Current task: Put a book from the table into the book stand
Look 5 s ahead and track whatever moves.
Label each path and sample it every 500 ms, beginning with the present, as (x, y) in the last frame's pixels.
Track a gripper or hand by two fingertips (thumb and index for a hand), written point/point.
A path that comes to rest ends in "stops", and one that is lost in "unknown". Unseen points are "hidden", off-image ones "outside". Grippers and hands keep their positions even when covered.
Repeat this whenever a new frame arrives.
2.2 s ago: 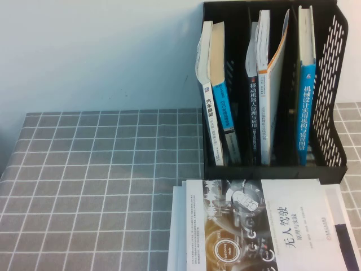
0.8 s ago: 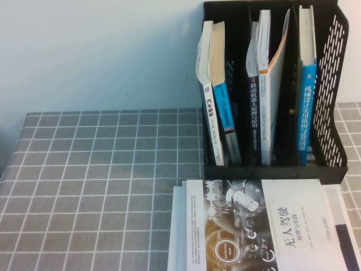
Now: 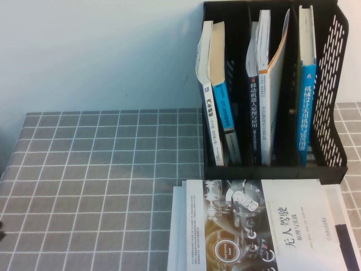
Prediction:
white and brown paperback book: (261, 230) (261, 230) (247, 231) (229, 231) (217, 228) (219, 213) (220, 198) (263, 171) (322, 102) (316, 71) (310, 69)
left gripper: (2, 225)/(5, 234) (79, 216)/(80, 223) (129, 210)/(120, 224) (145, 210)/(131, 230) (150, 207)/(140, 228) (163, 194)/(155, 210) (176, 182)/(171, 191) (223, 152)/(219, 158) (286, 73)/(280, 79) (291, 26)/(287, 30) (295, 22)/(289, 24)
right gripper: outside (340, 222)/(341, 229) (320, 219)/(322, 227) (298, 216)/(300, 225) (290, 213)/(292, 221) (311, 201)/(313, 209) (333, 189)/(334, 197) (345, 182)/(346, 190) outside outside outside

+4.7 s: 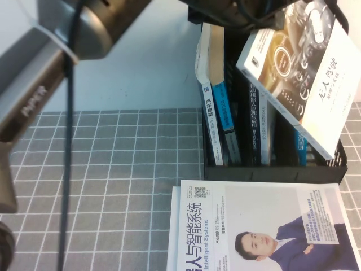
white and brown paperback book: (305, 73) (313, 67) (310, 68) (318, 76) (319, 85) (321, 94) (322, 99) stops
left gripper: (284, 20)/(281, 24) (302, 24)/(295, 24) (307, 23)/(299, 24) (322, 48)/(312, 49) outside outside outside outside outside outside (26, 48)/(25, 65)
right gripper: outside outside outside outside outside outside outside (296, 151)/(297, 160) (289, 97)/(289, 105) (297, 171)/(298, 178) (345, 120)/(345, 126)

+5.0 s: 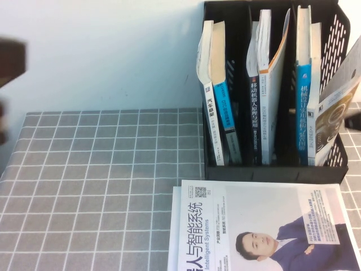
white and brown paperback book: (323, 99) (317, 95) (316, 94) (318, 95) (322, 99) stops
left gripper: (26, 48)/(25, 65) (10, 110)/(15, 130) (60, 152)/(62, 169) (99, 199)/(102, 211) (89, 226)/(92, 235) (49, 219)/(51, 228) (48, 219)/(49, 228) (47, 220)/(48, 228) outside outside outside
right gripper: (345, 120)/(345, 126) (319, 72)/(319, 80) (315, 49)/(316, 57) (325, 39)/(326, 47) (345, 99)/(347, 106) (356, 220)/(358, 226) outside outside outside outside outside

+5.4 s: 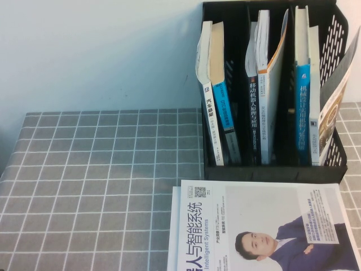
white and brown paperback book: (322, 99) (322, 99) (322, 99) (322, 99) (322, 99) (322, 99) (322, 99) (322, 99) (322, 99) (323, 93) (334, 56)
human hand: outside outside outside outside outside outside outside outside outside (305, 104)/(322, 76) (336, 27)/(353, 14)

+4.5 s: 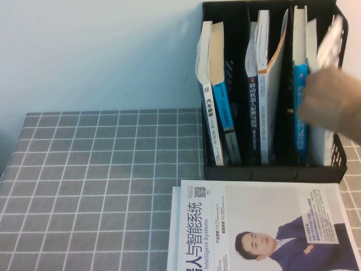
white and brown paperback book: (323, 93) (334, 56) (324, 83) (331, 95) (329, 96) stops
green hardcover book with blue spine: (300, 86) (303, 86) (307, 86) (326, 87) (322, 87) stops
black paperback book: (253, 95) (253, 95) (257, 95) (273, 97) (266, 97) (262, 97) stops
white book with orange stripe: (268, 86) (268, 86) (269, 86) (287, 87) (278, 87) (273, 87) stops
human hand: (305, 104)/(322, 76) (336, 27)/(353, 14) (274, 75)/(276, 54) (296, 91)/(279, 79) outside outside outside outside outside outside outside

